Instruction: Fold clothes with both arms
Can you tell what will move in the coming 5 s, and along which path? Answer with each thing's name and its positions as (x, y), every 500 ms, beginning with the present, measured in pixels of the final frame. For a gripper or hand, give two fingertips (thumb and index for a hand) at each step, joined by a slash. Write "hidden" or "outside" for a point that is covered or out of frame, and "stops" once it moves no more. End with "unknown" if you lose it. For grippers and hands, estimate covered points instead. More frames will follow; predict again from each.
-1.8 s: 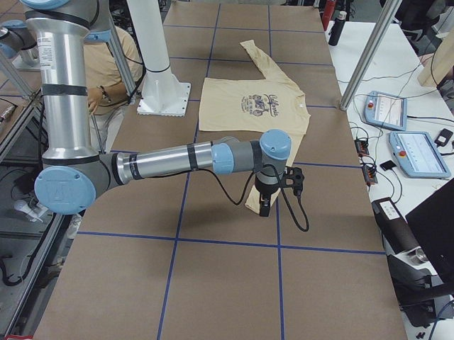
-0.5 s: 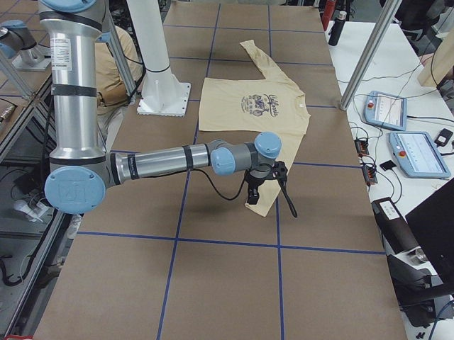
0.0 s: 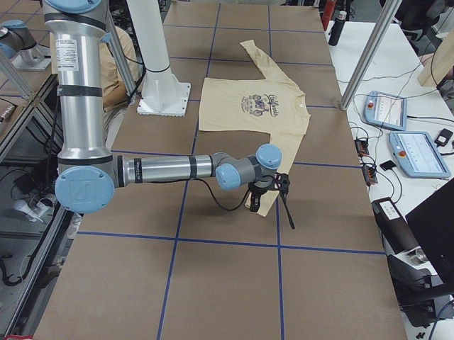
robot's right gripper: (253, 191)/(252, 209) (265, 196)/(262, 213) (269, 201)/(269, 216) (267, 204)/(268, 220) (265, 206)/(266, 221) (264, 205)/(265, 220) (263, 208)/(264, 217) (263, 211)/(263, 211) (263, 206)/(263, 212) (263, 205)/(263, 215) (263, 206)/(264, 217)

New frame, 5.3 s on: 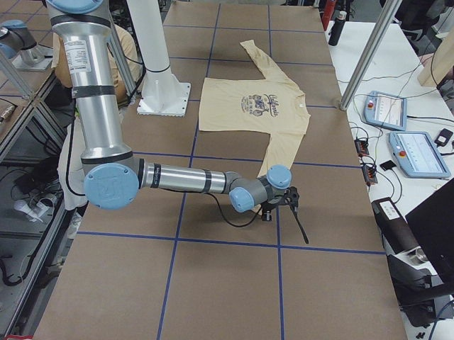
cream long-sleeved printed shirt: (261, 112) (261, 112) (261, 112) (261, 112) (260, 111) (259, 108) (258, 106) (256, 103) stops
robot's right gripper: (263, 207)/(263, 218) (264, 209)/(264, 218) (264, 210)/(264, 218) (265, 212)/(265, 214) (269, 209)/(269, 209) (277, 168)/(277, 169) (288, 113)/(287, 114) (288, 77)/(288, 78) (282, 65)/(282, 65) stops

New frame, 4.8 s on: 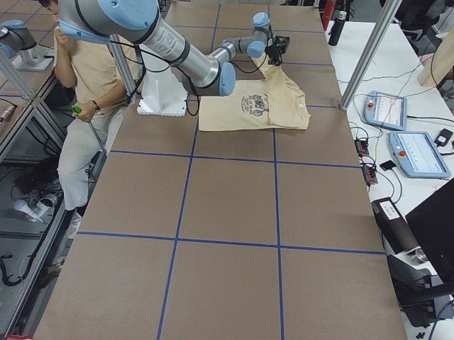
hand on the left: (62, 28)/(57, 23) (62, 28)/(57, 23) (63, 28)/(58, 23) (64, 28)/(59, 23) (61, 25)/(55, 21) (58, 22)/(52, 18) (55, 21)/(49, 16) (56, 21)/(50, 17) (58, 27)/(54, 22) (66, 48)/(63, 47) (83, 106)/(81, 113)
robot's left gripper: outside outside outside/(250, 1) (257, 4)/(251, 9) (255, 19)/(249, 24) (254, 27)/(248, 31) (253, 34)/(248, 37) (251, 37)/(247, 40) (254, 39)/(249, 41) stops
robot's right gripper: (278, 65)/(278, 66) (280, 65)/(279, 67) (282, 59)/(277, 70) (280, 69)/(273, 82) (278, 82)/(270, 96) (276, 88)/(269, 102) stops

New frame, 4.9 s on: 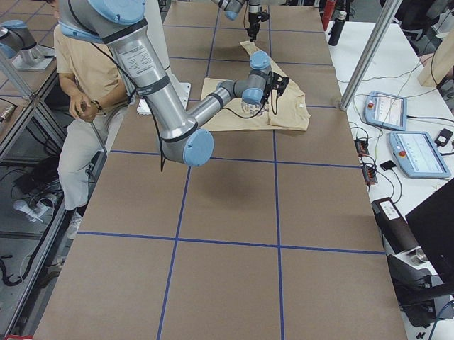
robot's left gripper: (255, 41)/(251, 43) (253, 42)/(253, 42) (250, 41)/(250, 41) (255, 40)/(255, 40) (262, 53)/(262, 52) (279, 64)/(279, 64) (294, 80)/(294, 80) (292, 95)/(292, 95) (292, 101)/(294, 102) (286, 95)/(289, 95) (266, 79)/(268, 78)
robot's right gripper: (275, 88)/(267, 103) (275, 88)/(267, 103) (273, 88)/(266, 103) (265, 107)/(258, 122) (260, 145)/(255, 162) (257, 183)/(254, 203) (257, 188)/(255, 208) (258, 187)/(255, 207) (258, 185)/(255, 205) (254, 147)/(248, 164) (230, 115)/(221, 129)

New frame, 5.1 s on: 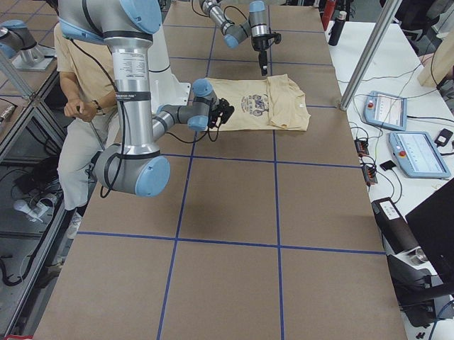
robot's left gripper: (265, 77)/(266, 76) (264, 70)/(264, 69) (264, 69)/(265, 69) (264, 69)/(265, 69) (264, 70)/(265, 69) (264, 70)/(265, 69) (264, 70)/(264, 69) (264, 70)/(264, 69) (264, 70)/(264, 69) (261, 66)/(263, 64) (246, 63)/(250, 64)
robot's right gripper: (228, 114)/(218, 127) (213, 116)/(202, 127) (210, 120)/(199, 131) (210, 121)/(199, 131) (208, 124)/(201, 130) (206, 124)/(199, 131) (205, 123)/(196, 131) (205, 125)/(197, 132) (202, 128)/(200, 130) (201, 127)/(201, 127) (201, 125)/(201, 125)

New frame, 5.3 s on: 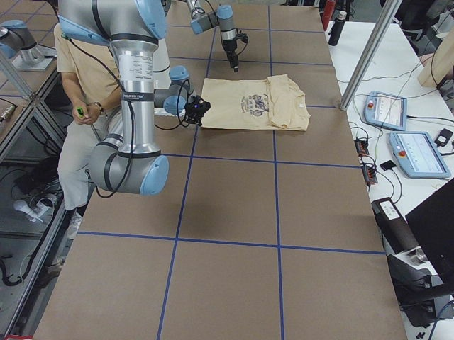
robot's left gripper: (233, 69)/(236, 72) (218, 74)/(221, 79) (210, 73)/(213, 78) (206, 76)/(208, 80) (206, 77)/(207, 81) (206, 78)/(208, 82) (206, 79)/(208, 82) (207, 80)/(207, 80) (205, 76)/(205, 76) (202, 66)/(202, 66) (202, 62)/(202, 62)
robot's right gripper: (201, 125)/(200, 126) (200, 126)/(200, 126) (200, 126)/(200, 126) (200, 126)/(200, 127) (200, 127)/(200, 127) (200, 127)/(200, 127) (200, 127)/(200, 127) (200, 127)/(200, 127) (199, 122)/(199, 122) (190, 110)/(190, 110) (192, 106)/(192, 106)

